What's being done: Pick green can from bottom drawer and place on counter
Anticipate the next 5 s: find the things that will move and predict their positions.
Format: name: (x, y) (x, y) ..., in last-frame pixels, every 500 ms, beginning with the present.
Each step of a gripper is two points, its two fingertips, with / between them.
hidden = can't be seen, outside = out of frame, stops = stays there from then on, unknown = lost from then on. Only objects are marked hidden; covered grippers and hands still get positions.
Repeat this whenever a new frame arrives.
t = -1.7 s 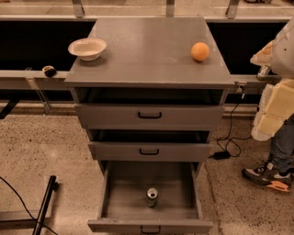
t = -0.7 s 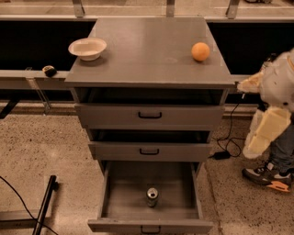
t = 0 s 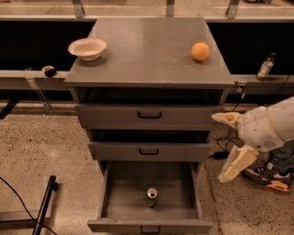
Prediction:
white gripper with yellow fingers: (212, 117)/(221, 179) (197, 117)/(203, 180) (182, 118)/(185, 180) (172, 125)/(169, 181) (166, 136)/(163, 188) (163, 153)/(160, 202) (159, 175)/(157, 221) (160, 174)/(156, 219) (164, 172)/(154, 213) (168, 173)/(156, 208) (168, 174)/(156, 206)

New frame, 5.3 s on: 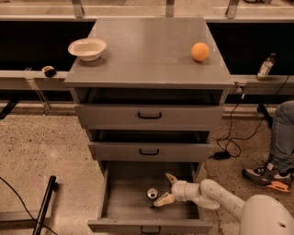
green can: (152, 197) (152, 197) (152, 197) (152, 196) (153, 190) (154, 183) (154, 174) (151, 176) (144, 177) (125, 180) (112, 179)
white gripper with yellow fingers: (166, 174)/(155, 204) (163, 175)/(152, 205) (159, 175)/(150, 206) (153, 182)/(147, 201) (153, 180)/(148, 194) (154, 172)/(149, 186) (153, 161)/(148, 178) (150, 164)/(145, 182) (142, 166)/(137, 185) (120, 169)/(119, 190) (105, 168)/(107, 193)

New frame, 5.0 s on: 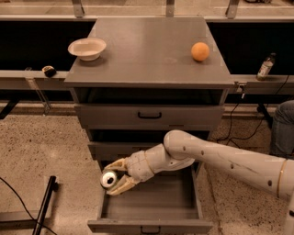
green can: (112, 179) (122, 175) (136, 168) (137, 160) (148, 135) (154, 127) (160, 115) (179, 89) (196, 67) (210, 51) (211, 52)
white gripper with yellow fingers: (105, 168)/(107, 193) (114, 163)/(115, 188) (129, 156)/(128, 181) (130, 146)/(129, 172) (144, 119)/(139, 144) (152, 110)/(145, 134) (160, 95)/(151, 118) (181, 70)/(170, 89) (198, 48)/(188, 62) (212, 33)/(202, 45) (213, 35)/(204, 46)

